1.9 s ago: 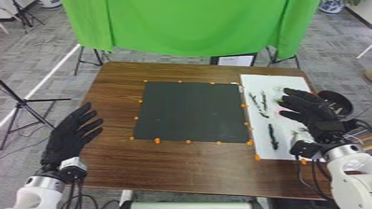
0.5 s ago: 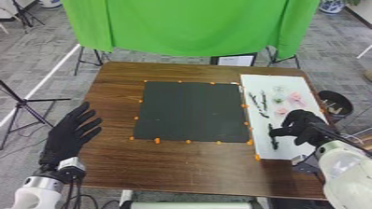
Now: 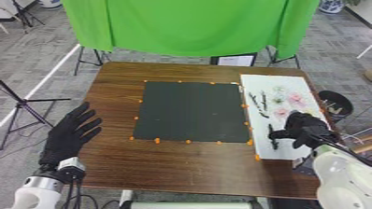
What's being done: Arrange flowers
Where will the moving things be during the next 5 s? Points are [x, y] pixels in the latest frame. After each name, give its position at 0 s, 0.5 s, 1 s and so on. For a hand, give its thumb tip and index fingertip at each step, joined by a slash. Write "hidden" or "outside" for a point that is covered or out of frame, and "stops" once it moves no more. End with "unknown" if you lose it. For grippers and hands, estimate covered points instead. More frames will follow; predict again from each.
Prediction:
single dark green leafy stem: [273, 137] [273, 137] [273, 137] [272, 136] [272, 137] [274, 138] [277, 141] [279, 142] [279, 142] hidden hidden
right robot hand: [269, 136]/[286, 128] [264, 146]/[281, 137] [263, 149]/[280, 140] [272, 148]/[277, 139] [271, 145]/[275, 137] [267, 140]/[274, 133] [266, 137]/[280, 130] [268, 140]/[286, 132] [263, 147]/[279, 139] [264, 146]/[274, 139] [265, 144]/[273, 138]

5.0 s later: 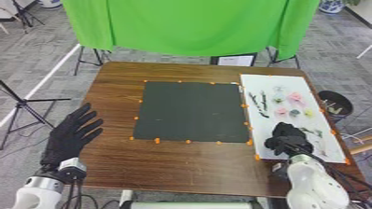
single dark green leafy stem: hidden [275, 140] [276, 141] hidden [281, 141] [251, 126] [218, 114] [181, 111] hidden hidden hidden
left robot hand: [77, 117]/[90, 104] [76, 117]/[90, 104] [76, 117]/[90, 104] [77, 117]/[90, 104] [77, 117]/[90, 104] [67, 114]/[82, 102] [60, 112]/[76, 100] [61, 112]/[77, 100] [70, 111]/[85, 98] [78, 109]/[93, 97] [82, 108]/[96, 97]
right robot hand: [265, 144]/[273, 138] [268, 135]/[277, 129] [262, 146]/[275, 138] [269, 143]/[274, 139] [269, 139]/[276, 135] [242, 127]/[248, 121] [211, 116]/[217, 110] [173, 117]/[177, 111] [161, 136]/[163, 129] [157, 134]/[160, 127] [155, 133]/[159, 125]

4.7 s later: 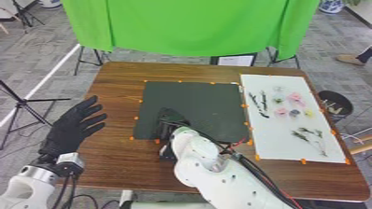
left robot hand: [81, 108]/[96, 97] [82, 108]/[97, 96] [82, 108]/[97, 96] [81, 110]/[95, 98] [76, 113]/[90, 101] [71, 116]/[85, 104] [69, 117]/[83, 105] [68, 117]/[82, 105] stops
right robot hand: [155, 134]/[159, 126] [155, 132]/[159, 125] [154, 131]/[159, 123] [149, 129]/[161, 119] [172, 110]/[187, 100] [239, 100]/[257, 91] [295, 115]/[311, 105] [311, 130]/[324, 120] [311, 142]/[325, 131] [312, 147]/[318, 140] [310, 140]/[315, 134]

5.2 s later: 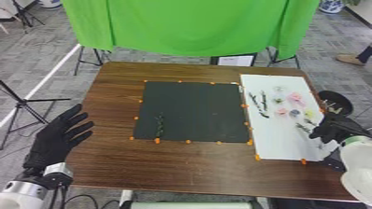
branched light green sprig: [313, 132] [287, 106] [226, 107] [203, 117] [189, 122] stops
left robot hand: [66, 117]/[81, 105] [66, 117]/[81, 105] [70, 118]/[84, 106] [73, 118]/[87, 107] [75, 118]/[89, 107] [76, 118]/[90, 106] [77, 117]/[91, 106] [75, 118]/[89, 107] stops
right robot hand: [310, 136]/[315, 131] [285, 111]/[291, 106] [225, 113]/[231, 106] [203, 124]/[206, 117] [188, 131]/[190, 124] [186, 132]/[188, 124] [185, 131]/[189, 124] [190, 112]/[206, 103] [228, 102]/[245, 94] [249, 104]/[262, 97] [252, 107]/[260, 101]

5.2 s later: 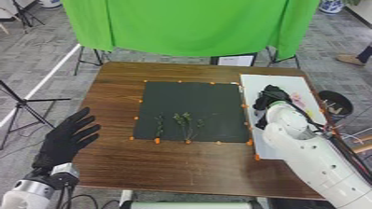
forked dark green sprig: [263, 104] [261, 97] [248, 93] [221, 124] [219, 125] stops
right robot hand: [253, 107]/[259, 102] [252, 101]/[257, 95] [239, 98]/[246, 92] [217, 131]/[221, 124] [217, 131]/[220, 125] [215, 131]/[220, 124] [224, 117]/[236, 109] [252, 109]/[260, 99] [270, 120]/[277, 107] [285, 128]/[290, 114] [280, 121]/[284, 113]

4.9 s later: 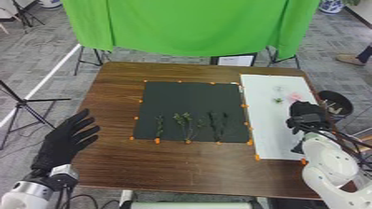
small pink rose: [292, 121] [260, 111] [191, 111] [151, 120] [143, 125] stops
left robot hand: [74, 121]/[88, 110] [69, 117]/[83, 104] [67, 110]/[82, 99] [70, 106]/[86, 95] [76, 104]/[91, 93] [80, 104]/[95, 93] [80, 104]/[95, 93] [73, 110]/[88, 99] [70, 115]/[84, 103] stops
right robot hand: [287, 124]/[291, 116] [253, 111]/[256, 103] [188, 113]/[188, 104] [149, 122]/[146, 112] [141, 126]/[138, 116] [142, 126]/[138, 116] [141, 127]/[138, 114] [156, 106]/[157, 86] [245, 96]/[251, 76] [285, 110]/[292, 97] [291, 119]/[297, 107]

